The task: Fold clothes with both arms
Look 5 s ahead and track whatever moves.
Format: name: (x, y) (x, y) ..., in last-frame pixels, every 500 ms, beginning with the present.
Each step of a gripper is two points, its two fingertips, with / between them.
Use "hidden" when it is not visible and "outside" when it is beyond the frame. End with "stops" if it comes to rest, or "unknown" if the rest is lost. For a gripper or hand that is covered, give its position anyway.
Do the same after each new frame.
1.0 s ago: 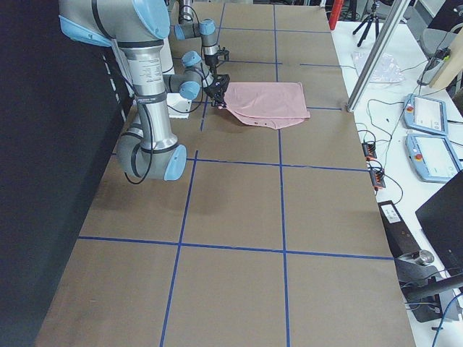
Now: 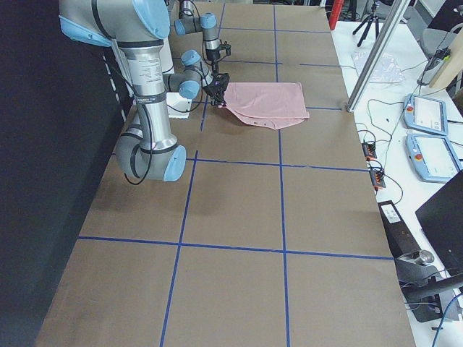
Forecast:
pink shirt: (265, 103) (265, 103) (265, 103) (265, 103) (265, 103) (265, 103) (262, 103) (251, 102) (245, 103) (247, 105) (249, 107)
robot's left gripper: (218, 82)/(218, 82) (218, 81)/(218, 83) (218, 81)/(218, 86) (219, 78)/(218, 83) (220, 81)/(219, 86) (220, 84)/(219, 88) (220, 85)/(220, 85) (216, 72)/(216, 72) (214, 57)/(214, 57) (233, 65)/(233, 65) (258, 72)/(258, 72)
robot's right gripper: (225, 105)/(225, 106) (225, 105)/(225, 106) (225, 105)/(225, 106) (225, 106)/(225, 106) (225, 106)/(225, 107) (225, 106)/(225, 107) (225, 106)/(224, 106) (220, 95)/(219, 96) (212, 83)/(212, 84) (231, 91)/(231, 92) (255, 99)/(254, 100)

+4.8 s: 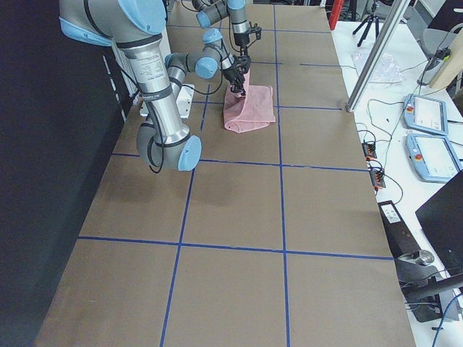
robot's left gripper: (246, 68)/(246, 69) (277, 73)/(276, 77) (286, 62)/(283, 70) (281, 48)/(276, 55) (286, 13)/(279, 22) outside outside outside stops
robot's right gripper: (243, 94)/(243, 95) (274, 108)/(274, 111) (291, 109)/(291, 121) (291, 110)/(293, 124) (298, 131)/(305, 147) (289, 189)/(300, 210) (256, 228)/(261, 254) (249, 225)/(250, 251) (248, 227)/(247, 253) stops

